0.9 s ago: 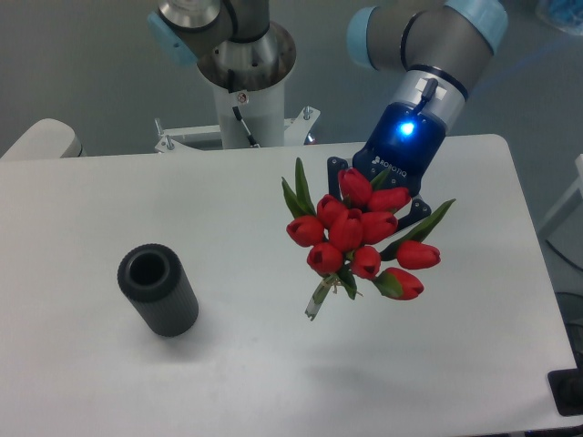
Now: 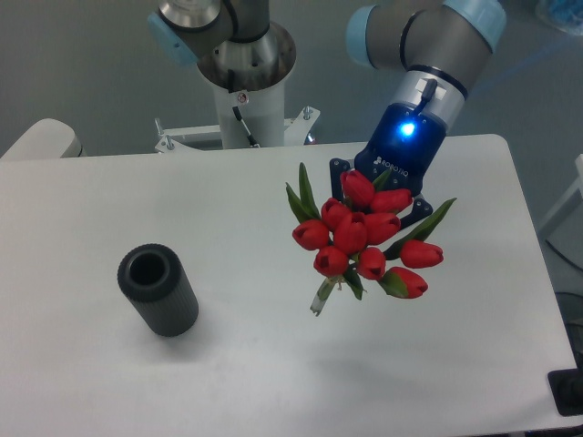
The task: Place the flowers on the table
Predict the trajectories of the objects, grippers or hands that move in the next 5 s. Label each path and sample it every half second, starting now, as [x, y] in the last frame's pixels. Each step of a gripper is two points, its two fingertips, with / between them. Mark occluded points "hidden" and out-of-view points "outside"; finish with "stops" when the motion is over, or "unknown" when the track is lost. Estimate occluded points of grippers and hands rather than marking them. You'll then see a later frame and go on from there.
red tulip bouquet: [363, 235] [366, 242] [354, 249] [335, 270] [325, 282] [314, 295] [309, 304] [312, 312] stops
gripper: [350, 258]/[334, 250] [362, 257]/[347, 251] [364, 253]/[350, 249] [349, 260]/[338, 257] [345, 264]/[335, 260] [318, 282]/[309, 279] [316, 292]/[307, 288] [326, 304]/[304, 293] [347, 321]/[304, 302] [406, 299]/[350, 272] [470, 254]/[418, 220]

